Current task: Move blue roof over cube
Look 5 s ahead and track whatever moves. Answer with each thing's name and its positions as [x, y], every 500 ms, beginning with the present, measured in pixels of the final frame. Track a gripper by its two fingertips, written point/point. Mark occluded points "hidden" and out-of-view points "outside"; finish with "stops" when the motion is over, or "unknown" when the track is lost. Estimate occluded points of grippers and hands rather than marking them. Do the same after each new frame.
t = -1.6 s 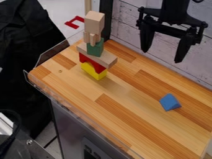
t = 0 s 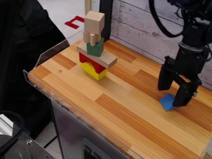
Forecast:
blue triangular roof block: [170, 102] [170, 103] [171, 104] [169, 103] [171, 65] [158, 27] [133, 13] [111, 5] [101, 8] [94, 10] [95, 14]
black two-finger gripper: [162, 90]/[177, 106] [162, 94]/[175, 108] [161, 99]/[174, 110] [160, 101]/[172, 111] [159, 63]/[177, 72] [144, 28]/[165, 35] [120, 14]/[140, 19] [98, 6]/[119, 9] [89, 9]/[109, 11] [82, 13]/[101, 14] [83, 17]/[101, 19]

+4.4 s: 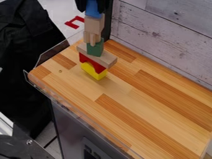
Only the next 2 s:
blue triangular roof block: [94, 9] [95, 13] stops
black two-finger gripper: [82, 12]/[101, 13] [83, 16]/[101, 18] [84, 17]/[103, 18] [88, 11]/[114, 14] [99, 3]/[125, 7]

